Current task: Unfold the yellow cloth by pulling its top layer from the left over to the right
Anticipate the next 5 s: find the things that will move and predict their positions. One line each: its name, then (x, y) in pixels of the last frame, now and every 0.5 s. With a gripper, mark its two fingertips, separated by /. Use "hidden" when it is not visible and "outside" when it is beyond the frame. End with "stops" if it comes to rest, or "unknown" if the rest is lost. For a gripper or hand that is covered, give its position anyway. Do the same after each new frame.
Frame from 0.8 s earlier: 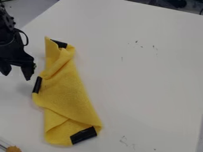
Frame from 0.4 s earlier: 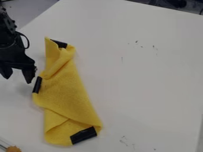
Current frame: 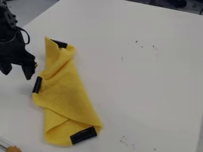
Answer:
yellow cloth: (64, 98) (64, 98) (64, 98) (62, 97) (62, 96) (64, 96) (73, 91) (84, 85) (89, 82) (91, 82) (91, 82)
black robot gripper: (6, 75)/(28, 80) (14, 82)/(34, 86) (22, 89)/(40, 92) (28, 90)/(39, 92) (39, 85)/(44, 87) (65, 79)/(70, 81) (102, 79)/(107, 81) (115, 74)/(120, 75) (123, 75)/(138, 78) (128, 70)/(147, 76) (131, 68)/(153, 75)

